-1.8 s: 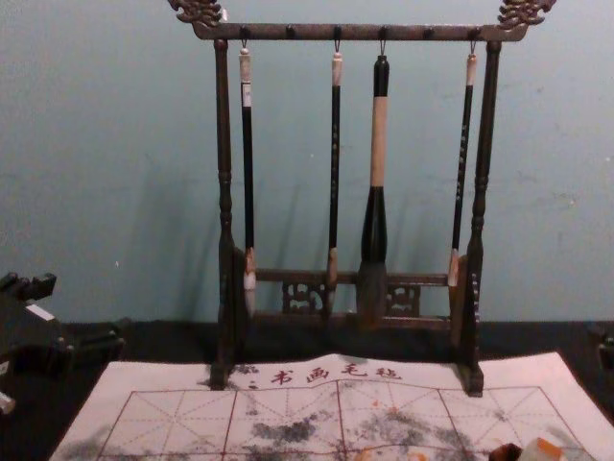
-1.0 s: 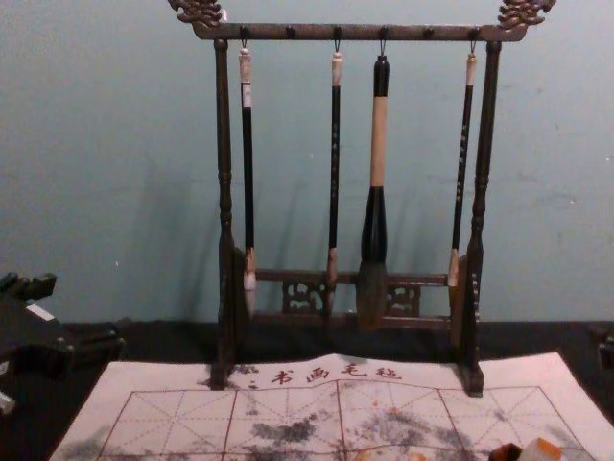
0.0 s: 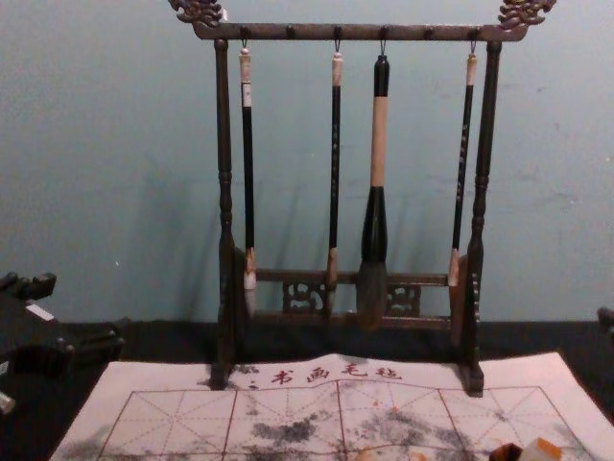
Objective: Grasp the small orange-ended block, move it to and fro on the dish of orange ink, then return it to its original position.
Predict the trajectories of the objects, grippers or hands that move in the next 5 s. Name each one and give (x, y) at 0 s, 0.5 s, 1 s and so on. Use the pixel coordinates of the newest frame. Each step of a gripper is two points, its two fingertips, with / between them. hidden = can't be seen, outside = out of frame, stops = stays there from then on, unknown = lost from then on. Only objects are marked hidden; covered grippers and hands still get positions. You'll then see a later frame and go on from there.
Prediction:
robot's right gripper: (609, 313)/outside outside outside (606, 418)/outside (578, 459)/(612, 385) outside/(588, 410) outside/(576, 414) outside/(571, 409) outside/(570, 410) outside/(569, 411) outside/(561, 424)

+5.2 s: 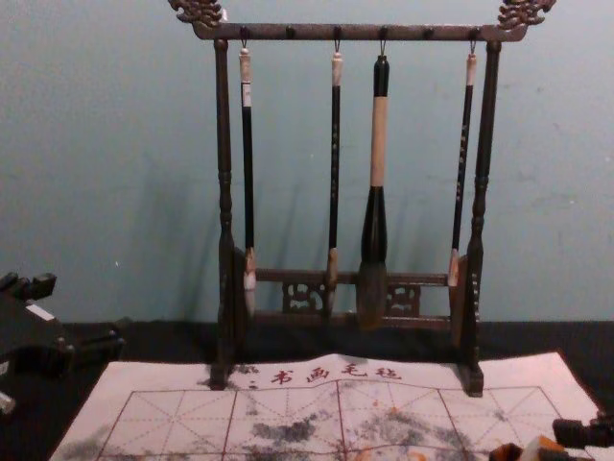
orange and white ink stick block: (539, 452) (540, 450) (540, 450) (539, 451) (537, 451) (536, 447) (540, 437) (536, 399) (503, 389) (455, 409) (407, 429)
robot's right gripper: (548, 455)/(560, 430) (557, 447)/(561, 439) (557, 447)/(561, 439) (557, 447)/(561, 439) (549, 449)/(552, 441) (554, 439)/(558, 431) (568, 419)/(571, 412) (574, 375)/(577, 366) (523, 363)/(525, 354) (459, 386)/(460, 376) (418, 402)/(419, 392)

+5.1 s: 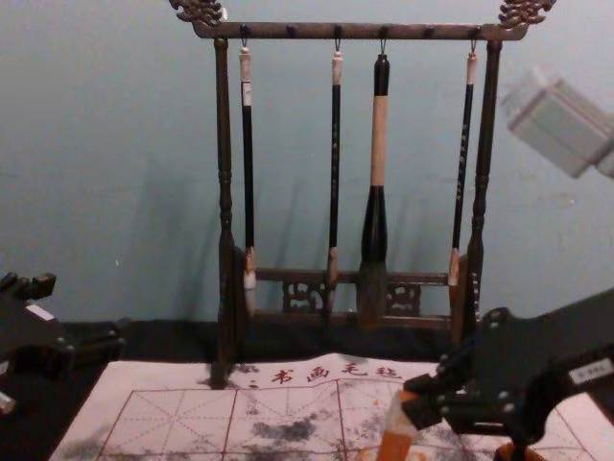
orange and white ink stick block: (397, 433) (378, 441) (360, 449) (349, 453) (349, 450) (375, 451) (383, 457) (374, 455) (379, 447) (397, 447) (395, 456)
robot's right gripper: (411, 405)/(412, 395) (380, 435)/(380, 424) (361, 449)/(361, 439) (353, 452)/(353, 441) (360, 444)/(360, 434) (387, 442)/(387, 432) outside/(393, 452) outside/(378, 450) (388, 437)/(388, 427) (409, 438)/(409, 428) outside/(403, 454)

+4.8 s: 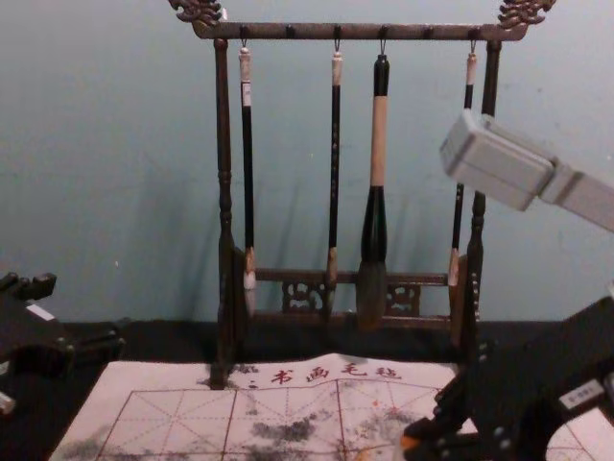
orange and white ink stick block: (406, 453) (380, 459) (366, 447) (386, 444) (399, 454) (377, 457) (352, 453) (363, 443) (390, 450) (385, 459) (375, 459)
robot's right gripper: (413, 453)/(412, 442) outside/(385, 456) (375, 442)/(375, 432) (392, 430)/(392, 421) (407, 457)/(407, 446) outside/(383, 457) (361, 453)/(361, 442) (371, 429)/(371, 420) (400, 445)/(400, 435) outside/(391, 456) outside/(383, 456)

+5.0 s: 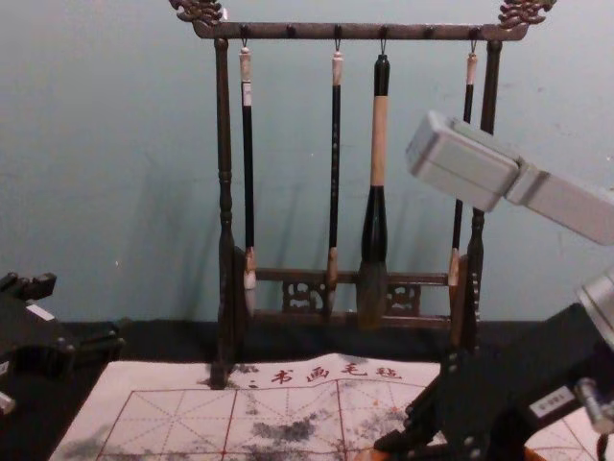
orange and white ink stick block: (375, 459) (382, 447) (413, 434) (466, 420) (521, 422) (548, 420) (554, 423) (546, 424) (535, 421) (537, 421) (538, 427)
robot's right gripper: outside/(383, 456) (393, 438)/(393, 428) (428, 407)/(428, 398) (489, 388)/(489, 379) (549, 391)/(549, 382) (576, 388)/(577, 379) (579, 390)/(580, 382) (569, 392)/(571, 384) (557, 389)/(560, 381) (559, 389)/(562, 381) (559, 399)/(562, 391)

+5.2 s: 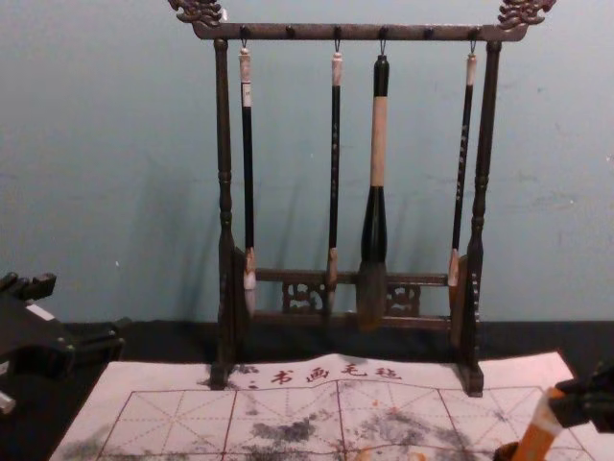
orange and white ink stick block: (539, 431) (538, 438) (538, 446) (537, 449) (537, 450) (537, 450) (537, 450) (543, 450) stops
robot's right gripper: (560, 405)/(563, 398) (556, 426)/(559, 418) (551, 441)/(553, 433) (548, 447)/(550, 439) (549, 451)/(552, 443) (550, 452)/(552, 444) (550, 452)/(552, 444) outside/(552, 439) outside/(555, 423) outside/(557, 408) (524, 352)/(575, 291)

